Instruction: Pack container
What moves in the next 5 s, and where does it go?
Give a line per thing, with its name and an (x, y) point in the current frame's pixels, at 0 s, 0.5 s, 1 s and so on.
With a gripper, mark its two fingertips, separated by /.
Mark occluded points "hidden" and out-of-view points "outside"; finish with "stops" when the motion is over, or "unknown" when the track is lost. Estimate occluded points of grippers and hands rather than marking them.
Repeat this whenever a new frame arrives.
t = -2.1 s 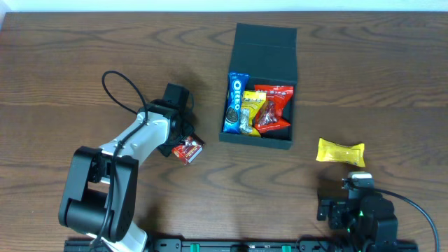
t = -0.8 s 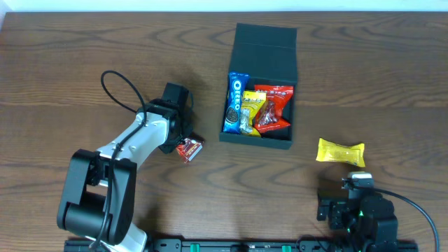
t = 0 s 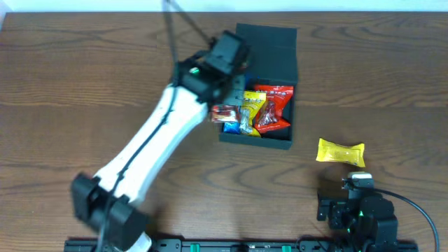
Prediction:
red Hello Panda box: (226, 104) (251, 116) (259, 115) (260, 113) stops
robot's left gripper: (217, 88)/(231, 90) (246, 104)/(258, 108) (253, 106)/(266, 108) (245, 100)/(269, 104) (245, 85)/(278, 91) (222, 93)/(254, 97) (259, 106)/(291, 119) (280, 120)/(298, 125) (278, 110)/(292, 113) (273, 108)/(290, 109) (270, 108)/(287, 108)

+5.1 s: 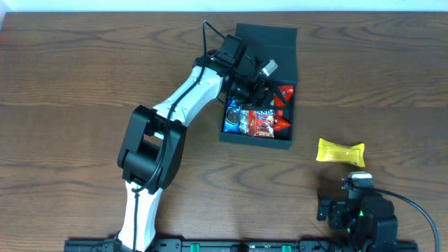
robot's left gripper: (270, 108)/(287, 108) (222, 85)/(255, 97) (150, 142)/(184, 150) (133, 157)/(168, 161) stops
robot's right gripper: (320, 190)/(356, 189) (320, 190)/(356, 189) (319, 190)/(356, 189) (319, 190)/(356, 189) (319, 190)/(356, 189) (323, 183)/(361, 181) (338, 122)/(384, 119) (355, 153)/(399, 141) (304, 124)/(338, 126) (332, 119)/(340, 154) (352, 140)/(344, 172)

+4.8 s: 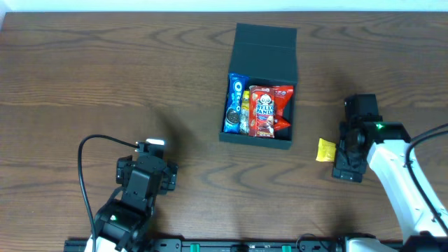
yellow snack packet: (341, 153) (341, 153) (342, 156) (343, 159) (344, 161) (345, 161) (343, 150) (311, 117) (287, 101) (283, 103) (283, 103)
robot's right gripper: (346, 139)/(340, 172) (350, 140)/(342, 171) (343, 139)/(338, 169) (340, 153)/(338, 165) (340, 161)/(339, 165) (340, 161)/(340, 164) (340, 161)/(340, 162) (315, 105)/(315, 105) (283, 107)/(283, 107) (268, 101)/(300, 109) (275, 96)/(311, 103)

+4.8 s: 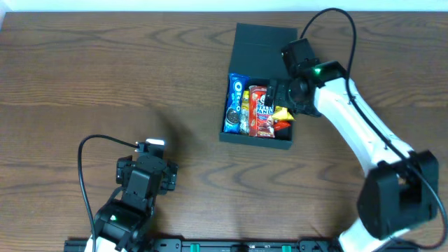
robot's left gripper: (132, 157)/(167, 161) (132, 157)/(167, 161) (132, 157)/(167, 162) (146, 156)/(180, 163) (167, 97)/(204, 104) (192, 71)/(225, 80) (171, 41)/(199, 32) (207, 37)/(223, 20) (235, 56)/(251, 40) (224, 57)/(243, 41) (236, 62)/(255, 48)
robot's right gripper: (272, 100)/(304, 107) (274, 115)/(314, 116) (289, 136)/(331, 138) (296, 139)/(338, 142) (302, 137)/(344, 142) (304, 136)/(346, 141) (307, 134)/(349, 139) stops

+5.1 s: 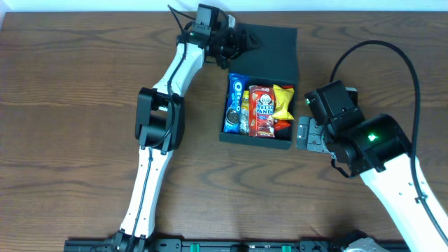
yellow snack packet: (283, 103) (285, 106) (286, 108) (286, 109) (288, 112) hidden hidden hidden hidden hidden hidden
black box with hinged lid: (261, 87) (266, 85) (271, 82) (275, 77) (280, 77) (269, 101) (262, 117) (261, 118) (261, 118) (261, 117) (264, 113)
robot's left gripper: (241, 59)/(259, 46) (256, 46)/(268, 36) (253, 38)/(259, 30) (263, 35)/(265, 30) (266, 20)/(268, 16) (262, 36)/(266, 23) (242, 67)/(264, 76) (187, 69)/(221, 85) (141, 100)/(177, 105) (157, 131)/(190, 138) (172, 146)/(204, 156)
robot's right gripper: (307, 131)/(349, 136) (307, 131)/(349, 136) (306, 129)/(348, 134) (306, 128)/(348, 133) (307, 126)/(349, 131) (311, 121)/(354, 127) (312, 120)/(355, 125) (293, 134)/(336, 134) (264, 140)/(302, 138) (254, 139)/(289, 136) (261, 137)/(296, 136)

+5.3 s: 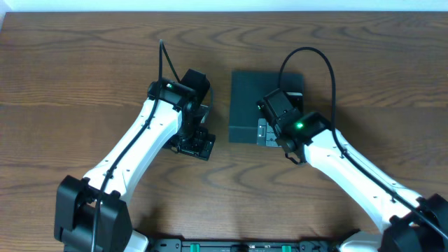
robot's left gripper: (172, 147)/(204, 157) (184, 146)/(215, 158) (198, 152)/(229, 167) (202, 151)/(232, 164) (203, 141)/(234, 150) (205, 132)/(234, 144) (204, 127)/(232, 138) (199, 133)/(228, 144) (209, 106)/(241, 115) (206, 106)/(236, 114) (205, 106)/(236, 114)
robot's right gripper: (267, 131)/(302, 133) (271, 122)/(308, 125) (284, 119)/(318, 124) (284, 117)/(318, 123) (284, 117)/(318, 123) (283, 115)/(317, 121) (283, 115)/(317, 121) (283, 115)/(317, 121) (283, 115)/(317, 121) (283, 116)/(317, 121) (278, 125)/(313, 128)

